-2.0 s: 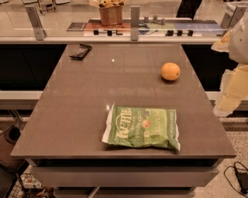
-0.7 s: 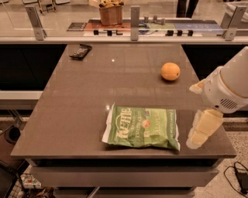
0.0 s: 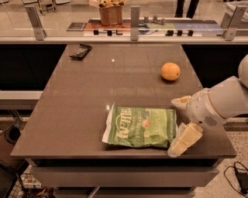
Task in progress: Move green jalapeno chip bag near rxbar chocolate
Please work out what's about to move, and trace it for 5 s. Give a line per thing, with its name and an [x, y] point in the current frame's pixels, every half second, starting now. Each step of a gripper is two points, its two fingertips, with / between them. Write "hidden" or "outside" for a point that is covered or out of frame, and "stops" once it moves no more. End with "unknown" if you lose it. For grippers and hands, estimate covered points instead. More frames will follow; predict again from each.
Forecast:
green jalapeno chip bag: [141, 127] [135, 124] [129, 122] [126, 120] [126, 117] [126, 115] stops
robot gripper: [172, 102]/[170, 154] [163, 103]/[161, 152] [158, 104]/[155, 148] [157, 107]/[153, 142] [157, 109]/[153, 135] [158, 110]/[153, 130] [158, 111]/[154, 127] [157, 108]/[155, 145] [160, 98]/[159, 148] [162, 91]/[159, 146] [156, 92]/[149, 144]

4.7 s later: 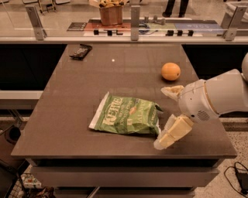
green jalapeno chip bag: [126, 114] [126, 114] [126, 114] [120, 117] [118, 115] [117, 114] [121, 109] [127, 97] [134, 72] [129, 52] [123, 44]
robot gripper: [161, 90]/[156, 146] [153, 92]/[146, 143] [144, 95]/[135, 140] [139, 103]/[133, 129] [137, 105]/[133, 124] [137, 106]/[133, 121] [140, 102]/[137, 116] [145, 90]/[142, 102] [152, 68]/[148, 78] [147, 47]/[144, 57] [138, 38]/[134, 48]

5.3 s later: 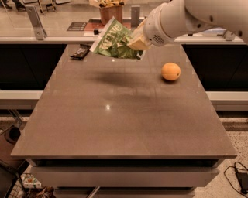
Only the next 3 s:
green jalapeno chip bag: [118, 41] [118, 38] [115, 32] [112, 29] [111, 30] [110, 31] [114, 57]
robot gripper: [131, 36]/[127, 45] [128, 34]/[125, 42] [125, 30]/[121, 37] [121, 27]/[117, 34] [120, 27]/[116, 35] [119, 28]/[115, 35] [120, 24]/[111, 41]

